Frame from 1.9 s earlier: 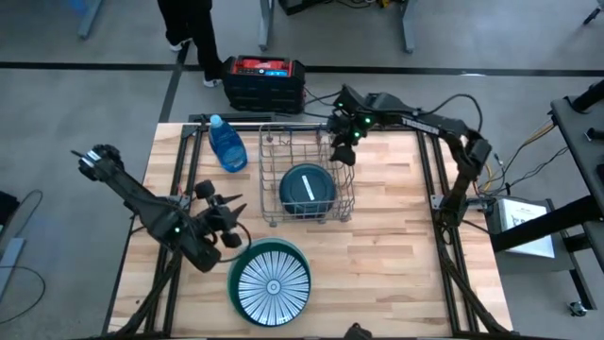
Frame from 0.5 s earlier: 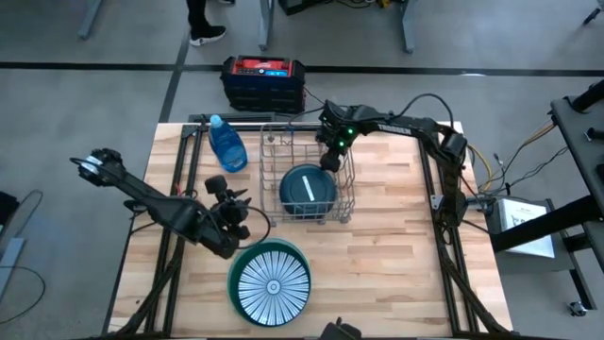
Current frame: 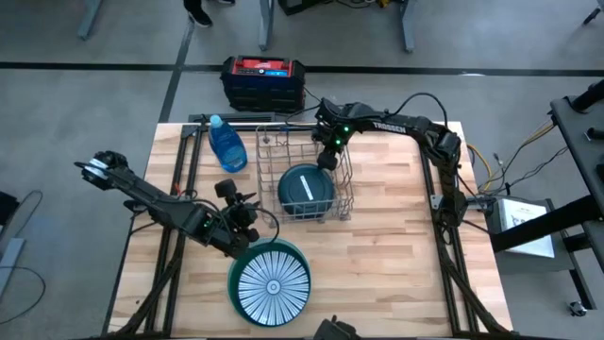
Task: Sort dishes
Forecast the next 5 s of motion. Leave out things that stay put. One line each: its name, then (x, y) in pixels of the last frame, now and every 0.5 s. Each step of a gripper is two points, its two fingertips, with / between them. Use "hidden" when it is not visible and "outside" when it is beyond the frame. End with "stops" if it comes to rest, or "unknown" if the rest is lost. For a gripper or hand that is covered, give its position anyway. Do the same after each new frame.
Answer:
robot's left gripper: (256, 194)/(259, 200) (259, 194)/(261, 200) (266, 193)/(268, 199) (266, 193)/(269, 198) (269, 191)/(271, 197) (269, 189)/(272, 195) (269, 186)/(271, 192) stops
robot's right gripper: (318, 170)/(322, 157) (316, 172)/(320, 160) (315, 173)/(316, 158) (301, 168)/(299, 151) (300, 175)/(298, 161) (303, 175)/(298, 162) (306, 175)/(300, 163) (300, 172)/(295, 158) (302, 176)/(298, 163) (304, 175)/(298, 163) (301, 170)/(297, 156)

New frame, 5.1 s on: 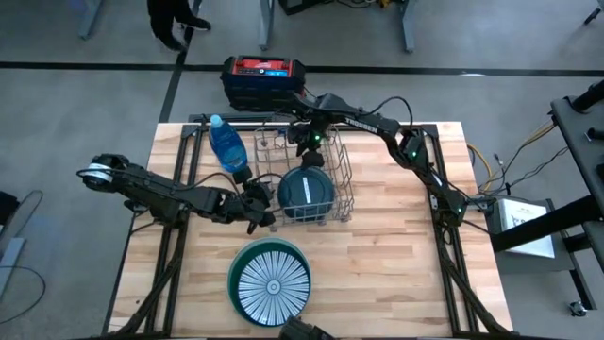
wire dish rack: (304, 177) (306, 177) (309, 177) (310, 177) (310, 177) (310, 177) (311, 178) (314, 181) stops
robot's left gripper: (270, 183)/(273, 188) (270, 182)/(273, 187) (269, 180)/(272, 186) (277, 179)/(278, 185) (280, 169)/(281, 175) (280, 171)/(281, 176) (284, 173)/(285, 178) (290, 169)/(292, 174) stops
robot's right gripper: (301, 171)/(297, 158) (305, 176)/(301, 164) (307, 177)/(302, 166) (311, 174)/(306, 162) (320, 171)/(316, 161) (328, 163)/(328, 161) (332, 169)/(332, 169) (327, 175)/(327, 175) (323, 175)/(323, 175) stops

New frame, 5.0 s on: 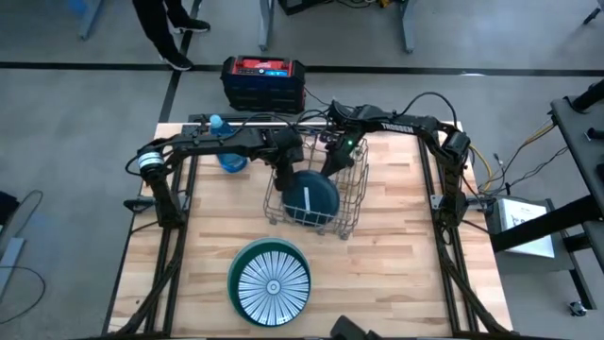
dark teal plate: (311, 198) (314, 198) (316, 198) (309, 196) (311, 183) (320, 151) (349, 117) (360, 128) (354, 141) stops
robot's left gripper: (290, 165)/(291, 170) (288, 166)/(289, 171) (288, 164)/(289, 169) (289, 162)/(290, 167) (286, 147)/(288, 153) (285, 144)/(286, 150) (297, 133)/(298, 139) (298, 128)/(300, 134) (317, 137)/(317, 147) (318, 131)/(319, 141) (328, 132)/(331, 140)
robot's right gripper: (323, 178)/(321, 175) (327, 177)/(321, 176) (325, 186)/(321, 180) (323, 184)/(323, 183) (330, 179)/(329, 179) (340, 167)/(340, 167) (361, 142)/(361, 142) (374, 149)/(374, 149) (370, 158)/(370, 158) stops

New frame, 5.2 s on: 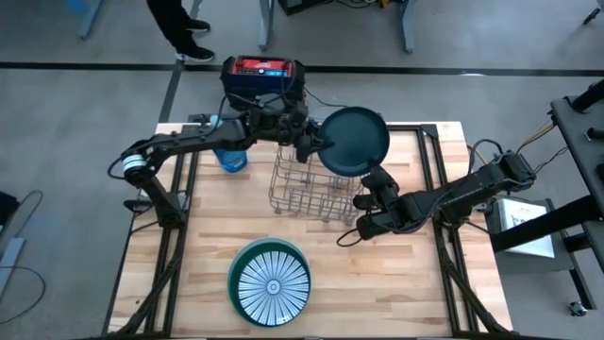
dark teal plate: (353, 142) (353, 140) (353, 139) (351, 129) (347, 118) (348, 125) (353, 137) (356, 149) (357, 149) (360, 145) (362, 143)
robot's left gripper: (331, 135)/(333, 143) (333, 139)/(334, 146) (333, 134)/(333, 134) (334, 126)/(334, 126) (325, 104)/(325, 104) (326, 115)/(326, 115) (333, 125)/(333, 125) (337, 133)/(337, 134) (332, 135)/(334, 143) (305, 146)/(307, 155) (293, 174)/(292, 183)
robot's right gripper: (370, 159)/(370, 159) (370, 159)/(370, 159) (370, 159)/(370, 159) (365, 161)/(367, 155) (366, 160)/(377, 148) (386, 162)/(401, 149) (383, 163)/(395, 147) (372, 159)/(380, 146) (379, 148)/(380, 147) (379, 146)/(380, 145) (380, 138)/(381, 137)

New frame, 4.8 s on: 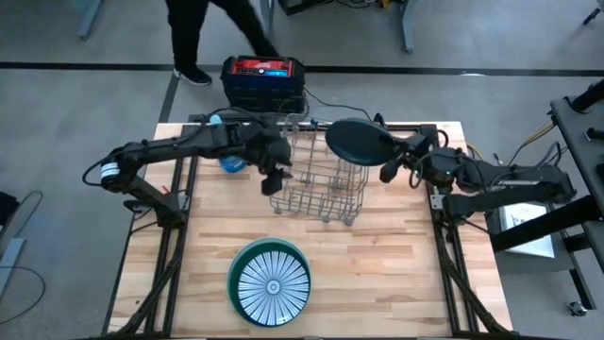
dark teal plate: (361, 142) (364, 144) (365, 145) (366, 145) (366, 145) (368, 146) (372, 145) (379, 135) (391, 135) (389, 141) (377, 147)
wire dish rack: (320, 172) (320, 172) (320, 172) (321, 172) (322, 173) (323, 174) (327, 175) (334, 175) (335, 174) (330, 173) (322, 172)
robot's left gripper: (291, 167)/(292, 176) (293, 174)/(292, 184) (295, 186)/(293, 194) (298, 194)/(298, 203) (317, 201)/(317, 209) (316, 197)/(316, 205) (279, 189)/(281, 197) (282, 197)/(284, 205) (283, 199)/(285, 207) (290, 200)/(292, 208) (281, 200)/(283, 208)
robot's right gripper: (382, 137)/(383, 136) (380, 140)/(380, 139) (385, 140)/(386, 139) (385, 140)/(386, 140) (386, 140)/(386, 139) (388, 140)/(389, 139) (392, 141)/(393, 140) (392, 135)/(393, 135) (415, 134)/(416, 133) (402, 138)/(403, 137) (392, 144)/(393, 144)

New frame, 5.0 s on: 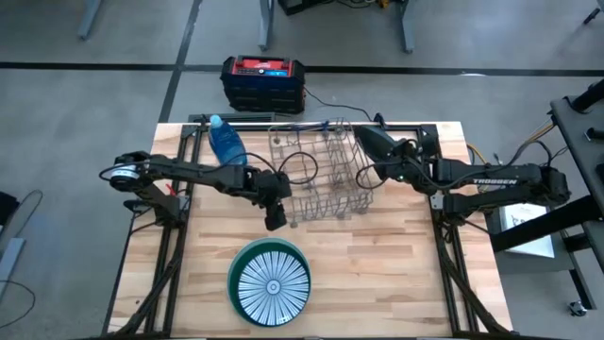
dark teal plate: (377, 147) (375, 153) (374, 159) (374, 167) (383, 153) (394, 155) stops
wire dish rack: (322, 172) (317, 172) (313, 175) (314, 190) (315, 190) (317, 188) (322, 185) (327, 182) stops
robot's left gripper: (281, 200)/(283, 208) (272, 197)/(275, 204) (266, 192)/(269, 199) (259, 176)/(263, 183) (262, 184)/(265, 192) (263, 179)/(266, 187) (270, 166)/(273, 174) (270, 149)/(273, 157) (289, 214)/(287, 224) (302, 235)/(299, 244) (301, 229)/(301, 239)
robot's right gripper: (392, 144)/(393, 144) (390, 150)/(390, 149) (387, 159)/(387, 159) (392, 160)/(393, 160) (397, 148)/(398, 147) (415, 152)/(416, 151) stops

